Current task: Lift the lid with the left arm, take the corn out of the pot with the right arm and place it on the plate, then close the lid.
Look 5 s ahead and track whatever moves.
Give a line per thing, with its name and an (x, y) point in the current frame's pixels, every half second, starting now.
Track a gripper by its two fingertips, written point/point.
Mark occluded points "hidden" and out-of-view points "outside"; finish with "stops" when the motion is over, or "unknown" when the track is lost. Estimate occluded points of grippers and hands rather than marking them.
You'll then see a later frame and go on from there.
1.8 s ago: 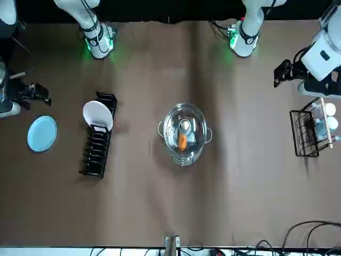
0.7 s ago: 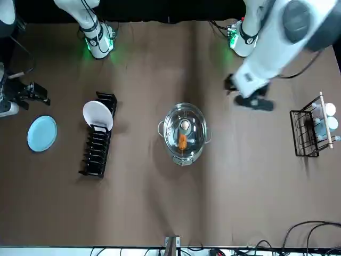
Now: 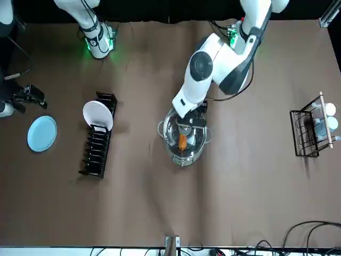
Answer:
glass pot lid: (185, 128) (185, 128) (185, 128) (185, 128) (185, 128) (185, 128) (185, 128) (187, 122) (210, 125) (239, 131) (256, 135)
left gripper: (46, 108)/(45, 100) (50, 107)/(49, 100) (55, 107)/(54, 99) (59, 107)/(58, 100) (63, 108)/(62, 102) (66, 110)/(64, 104) (72, 110)/(70, 104) (86, 119)/(85, 112) (110, 130)/(109, 123) (136, 143)/(136, 135) (158, 144)/(159, 136)
right gripper: (180, 121)/(190, 119) (180, 123)/(190, 121) (180, 125)/(190, 123) (180, 126)/(190, 125) (181, 126)/(189, 125) (181, 126)/(189, 124) (181, 125)/(189, 124) (183, 119)/(190, 117) (207, 123)/(213, 120) (237, 131)/(240, 125) (254, 135)/(257, 129)

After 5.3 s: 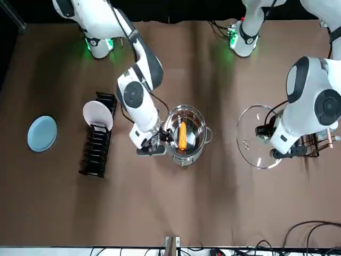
glass pot lid: (263, 137) (265, 138) (266, 139) (266, 139) (265, 139) (266, 139) (266, 139) (266, 139) (250, 133) (220, 126) (193, 124)
orange corn cob: (182, 136) (182, 136) (182, 136) (182, 136) (182, 136) (183, 136) (183, 135) (181, 131) (158, 127) (117, 132) (72, 145)
left gripper: (172, 141)/(172, 133) (178, 137)/(184, 131) (180, 135)/(188, 131) (179, 136)/(188, 133) (179, 136)/(187, 134) (179, 135)/(187, 133) (179, 134)/(187, 133) (177, 130)/(185, 128) (159, 124)/(164, 119) (123, 129)/(124, 121) (77, 143)/(78, 139)
right gripper: (261, 138)/(264, 131) (264, 139)/(267, 132) (265, 140)/(268, 133) (265, 140)/(267, 133) (264, 140)/(267, 133) (265, 140)/(267, 133) (265, 140)/(267, 133) (265, 140)/(268, 133) (248, 133)/(251, 126) (217, 124)/(222, 119) (190, 121)/(197, 118)

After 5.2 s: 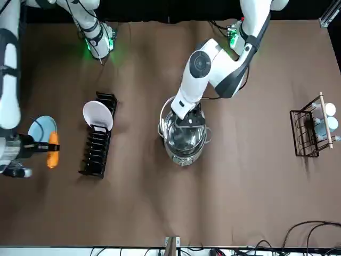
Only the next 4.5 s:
orange corn cob: (53, 150) (43, 138) (39, 130) (40, 129) (44, 132) stops
left gripper: (59, 149)/(59, 146) (49, 138)/(49, 134) (44, 129)/(44, 126) (45, 128)/(45, 125) (43, 131)/(43, 126) (34, 133)/(34, 129) (38, 127)/(38, 121) (45, 110)/(44, 103) (53, 93)/(52, 86) (57, 90)/(56, 83)
right gripper: (179, 119)/(186, 118) (179, 123)/(186, 121) (180, 125)/(187, 123) (181, 124)/(188, 123) (181, 125)/(188, 123) (181, 125)/(188, 123) (180, 125)/(189, 123) (180, 125)/(191, 123) (195, 124)/(203, 120) (224, 110)/(226, 103)

